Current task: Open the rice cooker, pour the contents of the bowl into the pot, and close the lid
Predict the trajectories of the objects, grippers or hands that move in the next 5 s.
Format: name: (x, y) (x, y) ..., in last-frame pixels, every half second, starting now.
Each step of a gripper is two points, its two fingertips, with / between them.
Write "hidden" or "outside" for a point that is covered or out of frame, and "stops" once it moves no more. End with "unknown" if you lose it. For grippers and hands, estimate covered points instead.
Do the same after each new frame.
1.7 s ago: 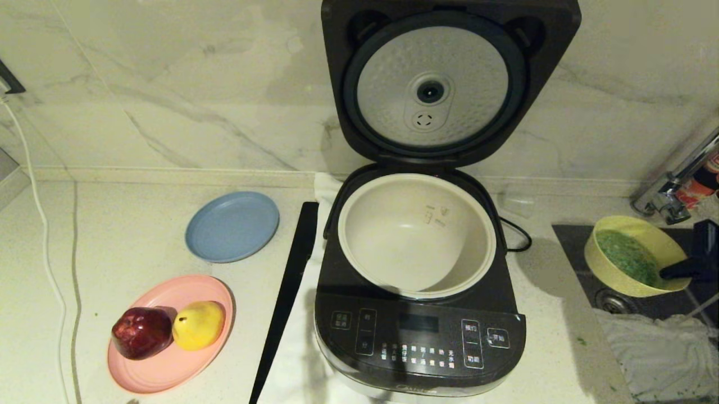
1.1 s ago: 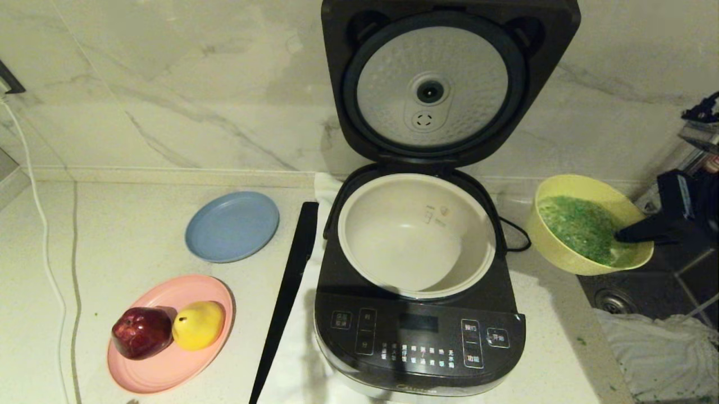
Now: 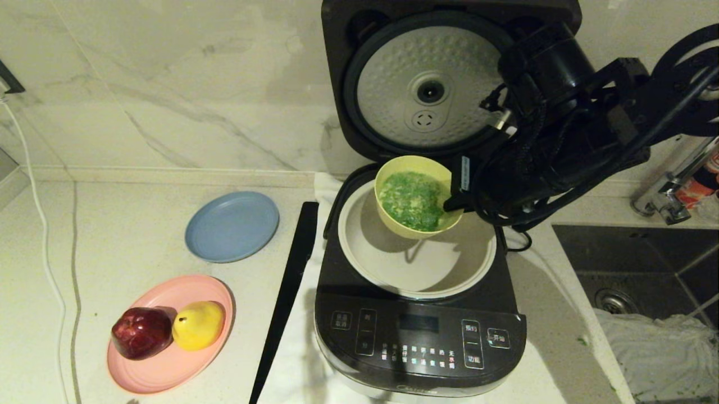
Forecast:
yellow bowl: (418, 198) (409, 203) (411, 205) (414, 201) (416, 188) (418, 178) (419, 178) (420, 176) (422, 171) (424, 164) (438, 163)
black gripper: (444, 205)/(448, 211) (432, 204)/(436, 208) (429, 203)/(434, 207) (427, 203)/(432, 205) (428, 199)/(433, 201) (431, 197)/(435, 199) (430, 200)/(434, 202) (430, 199)/(435, 201) (432, 194)/(437, 197) (434, 184)/(439, 186) (452, 177)/(456, 181)

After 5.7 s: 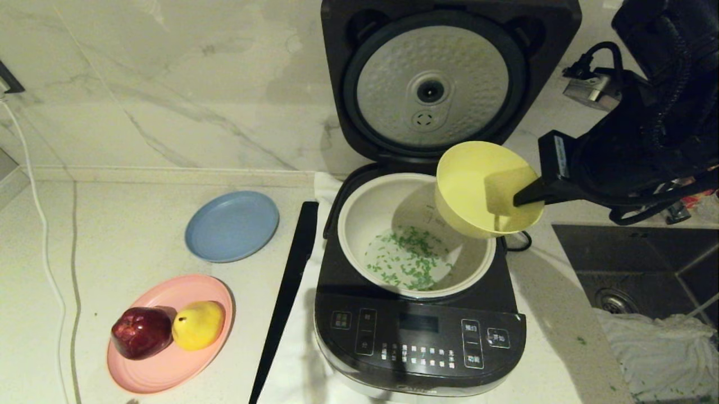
yellow bowl: (489, 191) (581, 204) (648, 223) (707, 244) hidden hidden hidden hidden hidden hidden hidden
black gripper: (513, 199)/(519, 205) (606, 217)/(611, 225) outside outside outside outside outside outside outside outside outside

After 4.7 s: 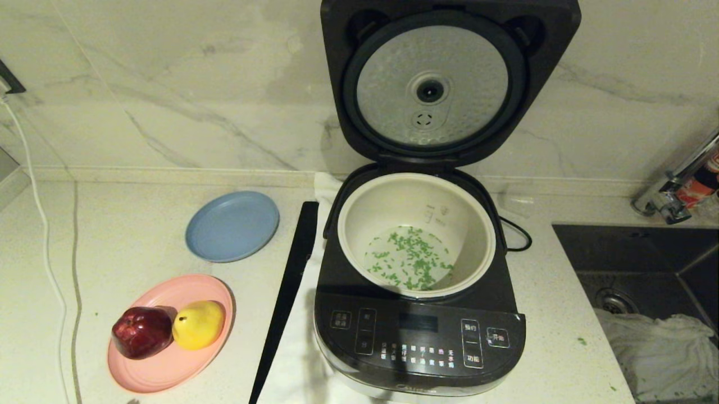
yellow bowl: hidden (718, 274) (696, 259) (636, 235) (572, 220) (508, 212) (444, 204) (432, 198) (427, 193) (423, 187) (425, 176)
black gripper: outside outside (705, 276)/(710, 282) (657, 253)/(661, 259) (597, 234)/(601, 241) (533, 223)/(538, 229) (470, 211)/(475, 217) (453, 204)/(457, 209) (442, 196)/(447, 201) (433, 189)/(437, 193) (434, 185)/(439, 188)

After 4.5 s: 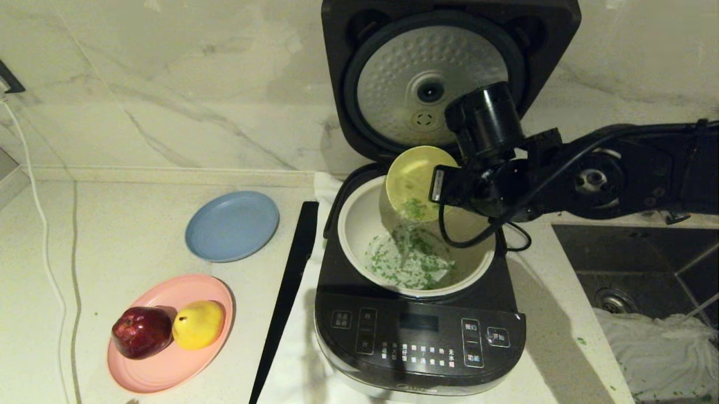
yellow bowl: (422, 187) (424, 177) (426, 166) (425, 161) (421, 162) (421, 163) (425, 161) (436, 155) (463, 172) (518, 200) (587, 217)
black gripper: (433, 190)/(437, 193) (434, 185)/(438, 188) (435, 181)/(440, 183) (433, 180)/(438, 183) (430, 183)/(434, 185) (429, 185)/(434, 187) (435, 181)/(440, 183) (451, 169)/(456, 172) (484, 183)/(489, 187) (543, 211)/(548, 217) (612, 231)/(617, 237)

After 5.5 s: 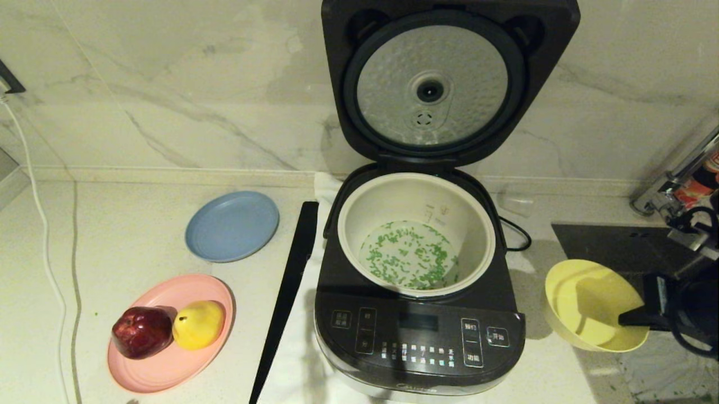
yellow bowl: (595, 305) (568, 334) (556, 340) stops
black gripper: (619, 318)/(622, 324) (590, 345)/(593, 350) (576, 350)/(580, 355) (571, 350)/(576, 354) (566, 306)/(568, 311) (635, 272)/(638, 276) (659, 271)/(662, 275) (673, 272)/(677, 276) (663, 267)/(668, 272) (659, 250)/(665, 256) (660, 240)/(667, 247)

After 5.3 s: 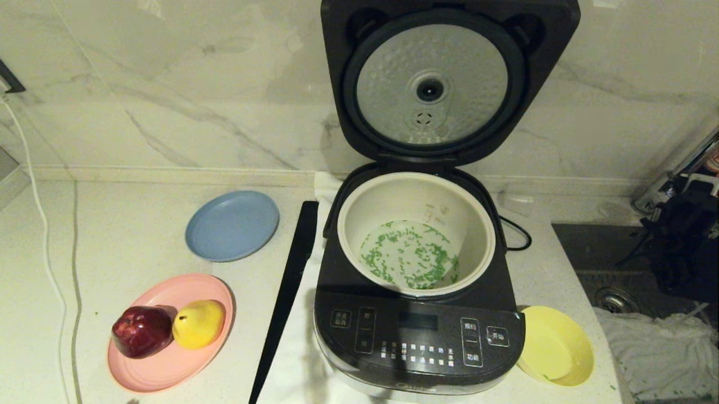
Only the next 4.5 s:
black gripper: (661, 236)/(667, 242) (657, 230)/(664, 237) (654, 227)/(660, 233) (651, 217)/(658, 224) (644, 186)/(649, 192) (627, 138)/(630, 143) (603, 84)/(606, 90) (576, 57)/(578, 63) (549, 55)/(551, 61) (537, 63)/(538, 69)

